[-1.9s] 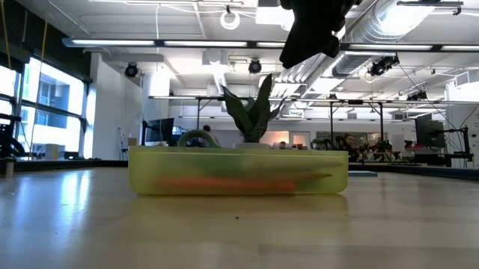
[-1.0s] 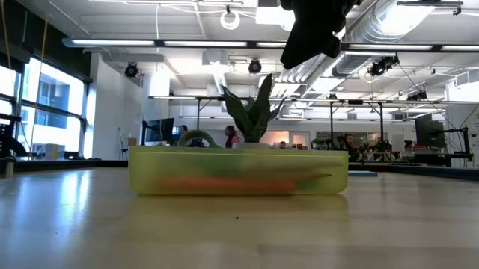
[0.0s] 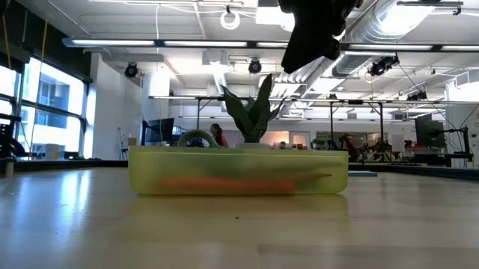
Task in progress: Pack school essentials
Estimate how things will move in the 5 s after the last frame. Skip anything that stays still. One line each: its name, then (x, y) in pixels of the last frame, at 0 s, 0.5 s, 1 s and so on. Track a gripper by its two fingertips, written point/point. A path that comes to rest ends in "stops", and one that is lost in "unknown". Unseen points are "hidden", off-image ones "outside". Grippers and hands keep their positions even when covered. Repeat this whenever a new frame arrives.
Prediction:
small red eraser: hidden hidden hidden hidden hidden hidden hidden hidden hidden (167, 104) (193, 127)
robot's left gripper: outside outside outside outside outside outside outside outside (19, 161)/(27, 160) (196, 88)/(203, 85) (201, 130)/(204, 129)
robot's right gripper: (285, 68)/(287, 72) (295, 76)/(297, 80) (307, 82)/(308, 85) (311, 85)/(312, 87) (310, 85)/(311, 87) (311, 85)/(312, 87) (317, 88)/(318, 90) (326, 88)/(326, 90) (331, 59)/(332, 62) (334, 52)/(334, 55) (348, 61)/(348, 63)

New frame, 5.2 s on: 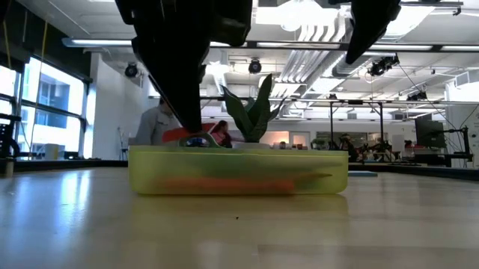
small red eraser: (190, 132) (199, 179) stops
robot's left gripper: (198, 133)/(198, 132) (207, 132)/(204, 132) (218, 121)/(215, 118) (223, 98)/(220, 92) (206, 69)/(202, 59) (163, 67)/(159, 58) (138, 65)/(132, 55) (127, 68)/(121, 60) (123, 55)/(117, 47) (122, 64)/(117, 57) (121, 68)/(117, 59)
robot's right gripper: (349, 62)/(349, 64) (353, 63)/(353, 65) (353, 63)/(353, 65) (354, 64)/(354, 66) (355, 64)/(355, 66) (356, 65)/(356, 67) (356, 65)/(356, 67) (356, 65)/(356, 67) (354, 65)/(354, 67) (347, 75)/(348, 75) (345, 91)/(347, 92)

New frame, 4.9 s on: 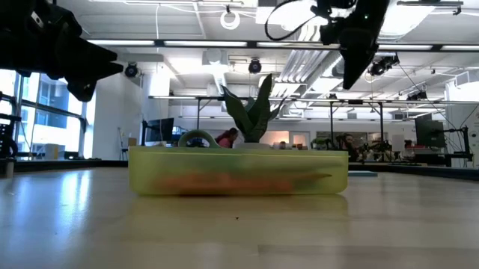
blue sticky note pad: (355, 174) (355, 174) (355, 174) (355, 174) (355, 174) (355, 174) (355, 174) (355, 174) (355, 173) (355, 171) (350, 166)
robot's right gripper: (346, 89)/(347, 90) (345, 101)/(348, 102) (342, 129)/(346, 129) (343, 139)/(348, 138) (340, 145)/(361, 148) (334, 149)/(366, 152) (333, 163)/(365, 163) (335, 169)/(366, 168) (336, 175)/(367, 175) (344, 176)/(371, 176) (340, 174)/(365, 174)

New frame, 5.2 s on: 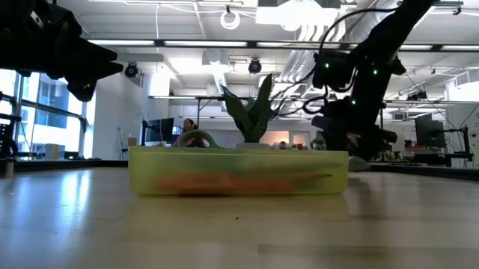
blue sticky note pad: (348, 164) (313, 142) (278, 125) (272, 134) (275, 161) (275, 167) stops
robot's left gripper: (121, 67)/(117, 59) (121, 67)/(117, 59) (121, 67)/(117, 59) (121, 68)/(117, 59) (121, 68)/(117, 59) (121, 68)/(117, 59) (121, 68)/(117, 59) (121, 68)/(117, 59) (123, 68)/(120, 60) (124, 37)/(118, 27) (140, 45)/(134, 36)
robot's right gripper: (331, 170)/(355, 172) (299, 137)/(315, 144) (275, 123)/(273, 124) (276, 146)/(267, 144) (282, 146)/(269, 145) (249, 112)/(264, 111) (253, 107)/(274, 105) (269, 123)/(286, 123) (283, 148)/(296, 148) (270, 148)/(283, 151) (266, 144)/(280, 148)

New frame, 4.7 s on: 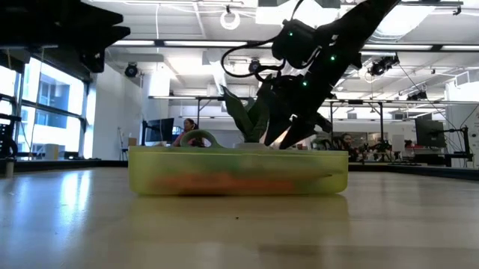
translucent green pencil case: (238, 171) (238, 171) (238, 171) (239, 171) (243, 171) (248, 172) (254, 173) (238, 171) (226, 170) (217, 165) (223, 170)
small red eraser: (199, 179) (199, 179) (199, 179) (200, 179) (207, 180) (213, 181) (220, 183) (202, 180) (189, 179) (177, 179) (182, 179)
blue sticky note pad: (275, 167) (275, 167) (275, 167) (276, 167) (280, 167) (286, 168) (294, 168) (277, 167) (264, 167) (254, 167) (259, 167)
green-handled scissors: (217, 155) (217, 155) (217, 155) (218, 155) (223, 155) (226, 155) (228, 155) (219, 155) (211, 156) (199, 158) (204, 159)
robot's left gripper: (128, 30)/(123, 20) (138, 74)/(131, 66) (130, 117)/(122, 111) (134, 162)/(128, 160) (150, 182)/(147, 181) (154, 183)/(152, 182) (153, 185)/(152, 186) (161, 181)/(161, 184) (160, 177)/(159, 183) (161, 176)/(162, 181) (163, 175)/(164, 180)
robot's right gripper: (267, 145)/(280, 149) (267, 145)/(281, 149) (267, 165)/(281, 168) (265, 166)/(279, 170) (264, 166)/(278, 171) (261, 164)/(274, 167) (258, 157)/(272, 159) (258, 152)/(272, 154) (260, 140)/(273, 141) (262, 126)/(275, 126) (260, 108)/(272, 108)

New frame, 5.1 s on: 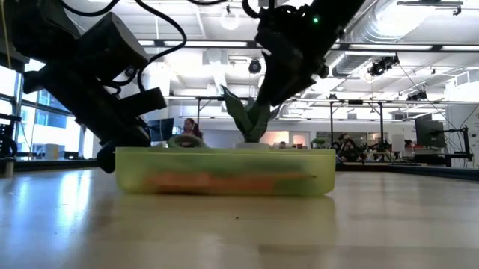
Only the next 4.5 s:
translucent green pencil case: (225, 172) (226, 172) (226, 172) (226, 172) (222, 172) (216, 171) (209, 171) (199, 171) (192, 167) (189, 162)
small red eraser: (184, 179) (185, 179) (185, 179) (185, 179) (181, 178) (174, 178) (168, 178) (159, 177) (151, 177) (146, 177)
blue sticky note pad: (261, 167) (262, 167) (262, 167) (262, 167) (258, 167) (251, 167) (244, 167) (233, 167) (225, 167) (222, 167)
green-handled scissors: (206, 159) (207, 159) (207, 159) (207, 159) (204, 159) (198, 159) (193, 159) (186, 159) (180, 159) (175, 159)
robot's left gripper: (163, 173)/(164, 179) (161, 171)/(162, 177) (145, 167)/(145, 171) (147, 161)/(148, 165) (148, 162)/(150, 165) (150, 160)/(152, 164) (151, 162)/(153, 165) (151, 167)/(153, 167) (160, 161)/(163, 159) (168, 159)/(169, 156)
robot's right gripper: (260, 106)/(272, 106) (266, 107)/(278, 105) (257, 120)/(263, 120) (238, 139)/(242, 137) (239, 163)/(242, 162) (237, 168)/(240, 167) (238, 166)/(238, 166) (237, 153)/(238, 153) (232, 135)/(232, 135) (226, 122)/(226, 122)

